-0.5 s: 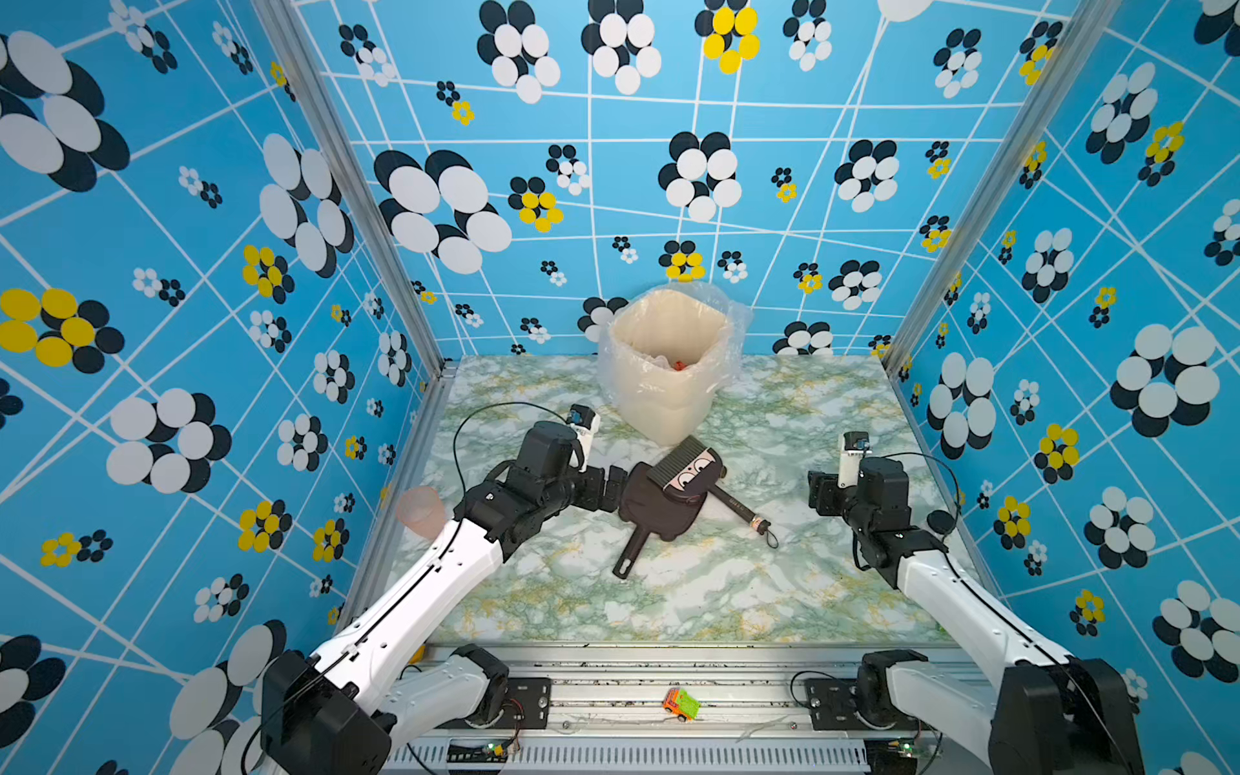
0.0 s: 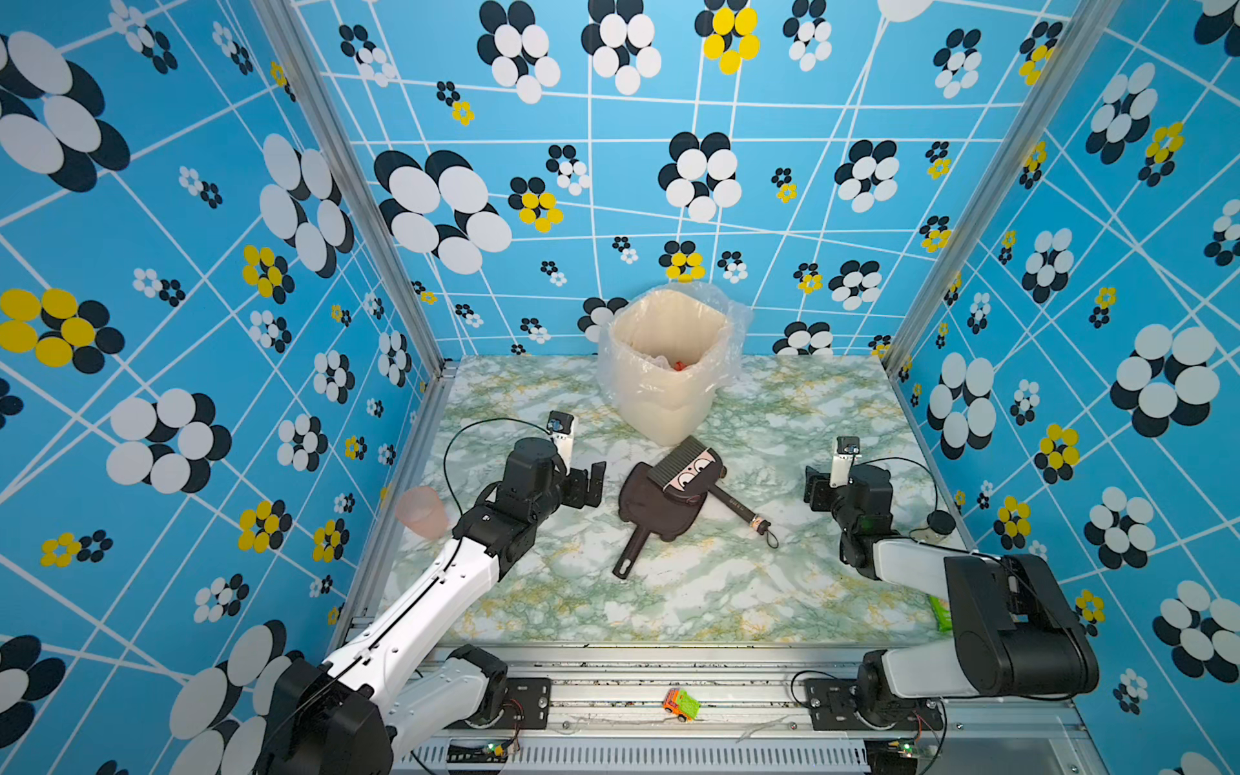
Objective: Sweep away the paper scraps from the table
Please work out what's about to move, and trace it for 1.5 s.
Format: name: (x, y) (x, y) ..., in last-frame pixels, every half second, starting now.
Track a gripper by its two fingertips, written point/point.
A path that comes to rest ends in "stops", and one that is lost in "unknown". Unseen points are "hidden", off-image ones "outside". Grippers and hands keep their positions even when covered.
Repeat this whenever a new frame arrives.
robot's left gripper: (555, 453)/(604, 465) (533, 451)/(579, 460) (511, 461)/(556, 468) (506, 468)/(550, 472)

